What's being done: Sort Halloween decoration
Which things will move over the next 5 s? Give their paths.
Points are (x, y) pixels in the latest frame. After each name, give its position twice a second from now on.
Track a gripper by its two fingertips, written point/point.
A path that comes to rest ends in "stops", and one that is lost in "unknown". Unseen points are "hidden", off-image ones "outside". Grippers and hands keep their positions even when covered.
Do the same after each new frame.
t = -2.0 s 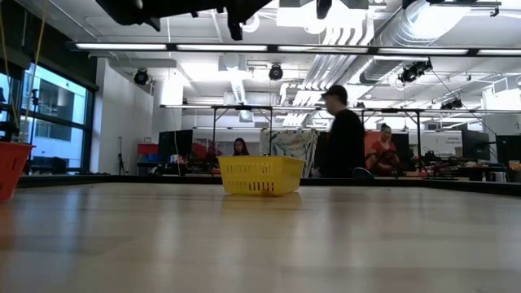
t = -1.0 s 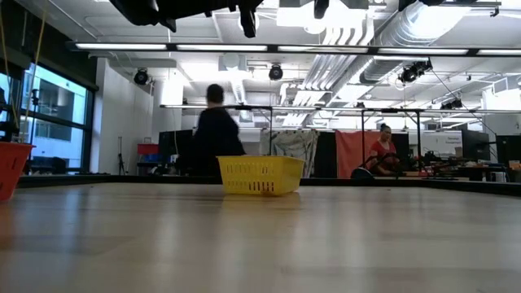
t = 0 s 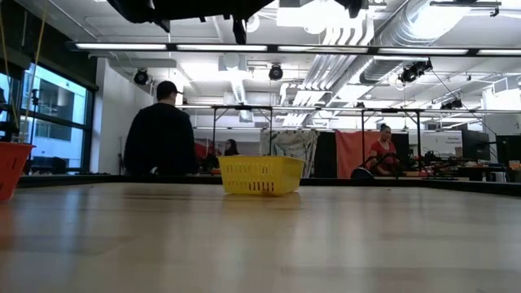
robot's left gripper: outside outside outside (60, 46)/(60, 46) outside outside outside outside outside outside (178, 22)/(178, 22)
robot's right gripper: outside outside outside outside/(333, 8) outside/(333, 10) outside/(335, 14) outside/(335, 15) outside/(334, 13) outside stops

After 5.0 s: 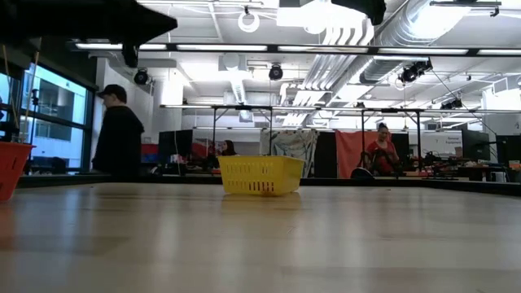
robot's left gripper: (178, 22)/(178, 22) (160, 45)/(160, 45) (159, 70)/(159, 70) (154, 104)/(154, 104) (154, 104)/(154, 104) (153, 89)/(153, 89) (150, 76)/(150, 76) (147, 64)/(147, 64) (141, 58)/(141, 58) (139, 70)/(139, 69) (139, 71)/(139, 71)
robot's right gripper: outside/(331, 1) outside/(331, 1) outside outside (400, 24)/(400, 24) (408, 31)/(408, 31) (412, 34)/(412, 34) (410, 88)/(410, 88) (413, 75)/(413, 75) (413, 58)/(413, 58) (413, 71)/(413, 71)

